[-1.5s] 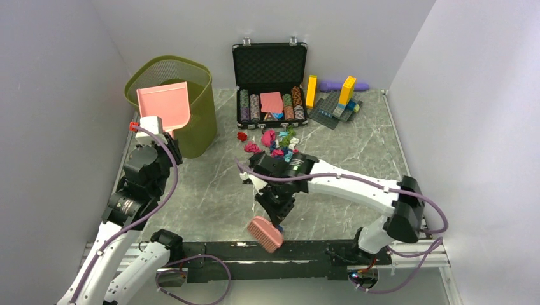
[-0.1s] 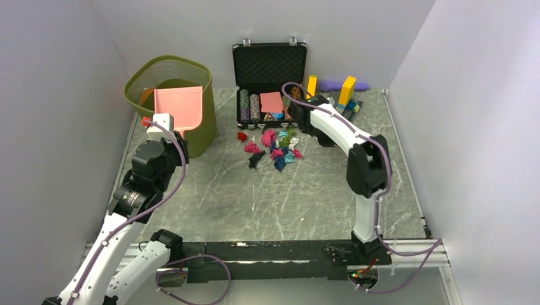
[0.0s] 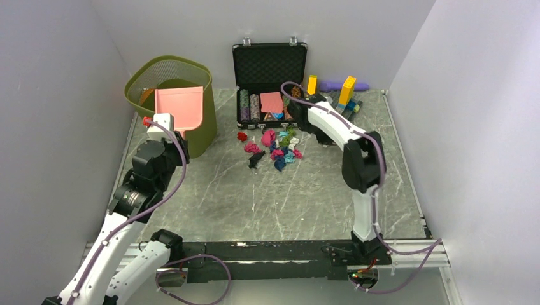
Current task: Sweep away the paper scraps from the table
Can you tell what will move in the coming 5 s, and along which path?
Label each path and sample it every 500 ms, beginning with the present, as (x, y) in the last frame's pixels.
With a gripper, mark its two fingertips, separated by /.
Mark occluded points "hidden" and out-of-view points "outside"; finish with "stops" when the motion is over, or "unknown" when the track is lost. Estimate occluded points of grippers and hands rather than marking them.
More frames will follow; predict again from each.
pink dustpan: (179, 110) (191, 111) (204, 113) (227, 140) (245, 172) (255, 186) (256, 181) (256, 176) (254, 167) (238, 137) (210, 90)
pink hand brush: hidden hidden (303, 127) (308, 128) (300, 138) (295, 146) (286, 151) (289, 145) (314, 128) (324, 123) (322, 126)
small magenta paper scrap: (297, 154) (297, 154) (296, 154) (295, 156) (292, 159) (290, 162) (282, 169) (275, 180) (274, 185) stops
green paper scrap: (287, 138) (284, 140) (280, 142) (280, 143) (280, 144) (277, 146) (274, 147) hidden hidden hidden hidden
dark blue paper scrap: (279, 163) (279, 164) (279, 164) (278, 166) (275, 169) (273, 170) (264, 173) (254, 176) (250, 169) (229, 137) (192, 87)
dark blue paper scrap: (274, 147) (273, 148) (271, 149) (269, 150) (266, 150) (264, 151) hidden hidden hidden hidden hidden
light blue paper scrap: (289, 157) (289, 157) (288, 157) (286, 159) (284, 162) (282, 164) (272, 170) (262, 177) (258, 170) (238, 141) (204, 96)
white paper scrap: (294, 142) (290, 144) (287, 145) (283, 146) (276, 147) (272, 148) hidden hidden hidden hidden hidden
robot's left gripper: (178, 141)/(186, 140) (185, 141)/(192, 141) (198, 142)/(205, 143) (224, 174)/(230, 176) (230, 202)/(236, 205) (233, 198)/(239, 201) (232, 191)/(237, 195) (235, 188)/(240, 191) (231, 184)/(236, 187) (225, 153)/(232, 156) (205, 109)/(211, 108)
robot's right gripper: (342, 143)/(343, 143) (317, 135)/(318, 135) (302, 125)/(303, 125) (313, 125)/(314, 124) (296, 139)/(297, 138) (299, 140)/(300, 139) (284, 150)/(285, 149) (286, 152)/(287, 151) (329, 124)/(331, 124) (329, 130)/(330, 129) (326, 131)/(328, 131)

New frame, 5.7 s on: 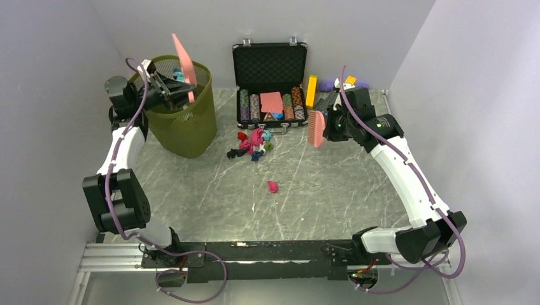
pink dustpan: (185, 66) (194, 74) (228, 105) (255, 136) (264, 155) (262, 162) (229, 168) (194, 160) (199, 163) (230, 177) (230, 177)
pink hand brush: (320, 129) (316, 123) (309, 110) (292, 107) (279, 125) (282, 134) (265, 143) (236, 141) (249, 142) (268, 154) (268, 182)
red paper scrap: (242, 136) (242, 136) (242, 136) hidden hidden hidden (242, 136) hidden (252, 148) hidden (265, 146)
magenta paper scrap: (246, 146) (246, 146) (246, 146) hidden hidden hidden (246, 146) (246, 146) (251, 149) hidden (265, 153)
black paper scrap: (236, 152) (236, 152) (236, 152) hidden hidden hidden (236, 152) (236, 152) (249, 156) (266, 162) (266, 162)
green paper scrap: (268, 146) (268, 146) (268, 146) hidden hidden (268, 146) hidden (268, 146) (274, 148) (294, 155) hidden
dark blue paper scrap: (256, 155) (256, 155) (256, 155) hidden hidden hidden hidden (256, 155) (261, 158) (278, 166) hidden
light blue paper scrap: (178, 76) (165, 108) hidden (178, 124) stops
white paper scrap: (261, 149) (261, 149) (261, 149) hidden hidden hidden hidden (261, 149) (267, 150) (285, 155) hidden
robot's left gripper: (198, 92)/(196, 87) (194, 88)/(192, 84) (220, 105)/(224, 104) (241, 175)/(247, 177) (246, 170)/(252, 173) (242, 166)/(247, 169) (212, 183)/(218, 185) (180, 180)/(188, 181) (188, 179)/(195, 180) (212, 185)/(218, 188) (207, 186)/(213, 189)
robot's right gripper: (325, 134)/(327, 134) (325, 135)/(326, 135) (317, 129)/(318, 129) (314, 114)/(315, 114) (285, 137)/(286, 137) (291, 146)/(292, 146) (276, 140)/(278, 140) (237, 139)/(238, 139) (260, 142)/(261, 143) (274, 148)/(275, 148) (280, 182)/(281, 182)

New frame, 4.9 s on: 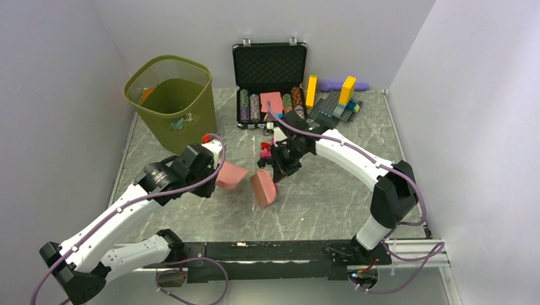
pink dustpan: (229, 176) (235, 183) (245, 192) (251, 183) (257, 175) (256, 174) (255, 170) (249, 140) (218, 96) (195, 73) (181, 75)
pink hand brush: (265, 186) (282, 159) (316, 143) (293, 144) (271, 146) (274, 142) (286, 133) (312, 118) (309, 128) (306, 134) (305, 135)
red paper scrap: (265, 146) (265, 146) (265, 146) hidden hidden hidden (254, 164) (245, 137) (208, 93) (184, 89) (180, 122)
magenta paper scrap: (265, 153) (265, 153) (265, 153) hidden hidden hidden (252, 172) (243, 145) (209, 102) (190, 78) hidden
large pink paper scrap: hidden (277, 142) (278, 144) (273, 151) (268, 157) (262, 162) (256, 162) (248, 133) (216, 87) (198, 62) hidden
black paper scrap: (266, 162) (266, 162) (267, 160) (264, 164) (260, 169) (258, 171) (256, 167) (247, 140) (214, 95) (188, 74) (174, 82)
white paper scrap: hidden hidden (286, 153) (283, 159) (280, 165) (278, 165) (276, 164) stops
robot's left gripper: (207, 185)/(213, 188) (215, 190)/(221, 193) (225, 195)/(230, 199) (232, 185)/(237, 189) (237, 180)/(242, 184) (237, 184)/(242, 188) (233, 182)/(239, 185) (229, 155)/(235, 158) (208, 100)/(215, 101) (196, 105)/(197, 100) (184, 102)/(183, 98)
robot's right gripper: (275, 181)/(276, 180) (287, 157)/(289, 157) (319, 141)/(320, 141) (301, 136)/(303, 135) (273, 147)/(274, 146) (271, 151)/(272, 151) (291, 128)/(292, 128) (316, 122)/(318, 122) (313, 135)/(314, 135) stops

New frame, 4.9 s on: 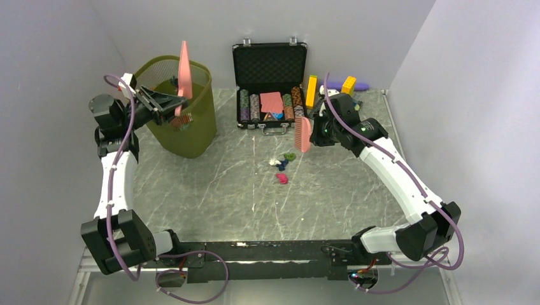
pink dustpan: (184, 76) (187, 67) (215, 50) (240, 131) (246, 183) (247, 192) (255, 193) (261, 192) stops
pink hand brush: (305, 135) (306, 135) (307, 135) (310, 143) (302, 147) (289, 144) (288, 144) (278, 150) (290, 145) (285, 163) (285, 162)
green paper scrap: (289, 157) (289, 157) (289, 157) (289, 157) (285, 157) (279, 157) (282, 157) hidden (272, 174) (274, 175) hidden
dark blue paper scrap: (282, 165) (282, 165) (282, 165) (282, 165) (280, 167) (276, 169) (276, 169) (274, 175) (272, 186) (270, 189) (268, 189)
robot's left gripper: (187, 103)/(186, 99) (180, 98)/(177, 94) (208, 82)/(212, 81) (224, 176)/(230, 178) (219, 191)/(225, 195) (223, 200)/(228, 204) (232, 200)/(236, 204) (238, 199)/(243, 203) (239, 199)/(244, 203) stops
robot's right gripper: (312, 139)/(313, 139) (313, 139)/(314, 139) (314, 141)/(316, 140) (324, 151)/(325, 150) (292, 152)/(293, 151) (295, 136)/(297, 135) (287, 145)/(287, 144) (274, 153)/(275, 152) (295, 139)/(296, 139) (287, 167)/(287, 166) (279, 162)/(280, 161)

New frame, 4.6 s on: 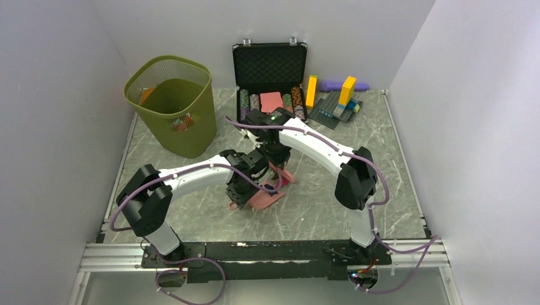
pink dustpan: (261, 198) (263, 194) (265, 189) (262, 166) (249, 119) (215, 81) (172, 68) (177, 59) (219, 98) (251, 149) (257, 162)
pink hand brush: (281, 169) (287, 161) (293, 152) (306, 142) (319, 135) (318, 136) (317, 136) (312, 132) (306, 142) (306, 159) (315, 165)
small magenta paper scrap: (284, 181) (278, 181) (273, 180) (265, 160) (248, 116) (210, 86) (168, 83) hidden hidden hidden hidden
green paper scrap: (273, 176) hidden hidden hidden hidden (225, 93) hidden hidden hidden hidden hidden
dark blue paper scrap: (270, 190) (268, 189) (266, 189) (260, 170) (247, 127) (236, 95) hidden hidden hidden hidden hidden
robot's left gripper: (237, 203)/(241, 208) (242, 203)/(246, 207) (242, 203)/(247, 206) (240, 188)/(246, 192) (229, 138)/(235, 140) (216, 103)/(220, 101) (185, 93)/(183, 88) (183, 85)/(181, 81) (216, 117)/(221, 116) (232, 170)/(238, 172) (236, 178)/(242, 180)
robot's right gripper: (282, 168)/(283, 167) (284, 157)/(285, 156) (293, 144)/(294, 143) (308, 137)/(310, 137) (322, 134)/(323, 133) (322, 135)/(323, 134) (320, 136)/(321, 135) (319, 135)/(321, 135) (313, 140)/(314, 140) (312, 174)/(313, 175) (320, 172)/(321, 173)

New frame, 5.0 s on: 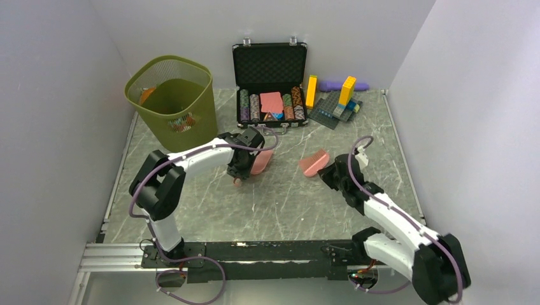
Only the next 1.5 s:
robot's left gripper: (237, 178)/(243, 180) (233, 168)/(249, 174) (211, 162)/(236, 167) (202, 176)/(225, 179)
robot's right gripper: (321, 171)/(322, 172) (320, 146)/(336, 161) (329, 148)/(350, 153) (332, 158)/(354, 160)

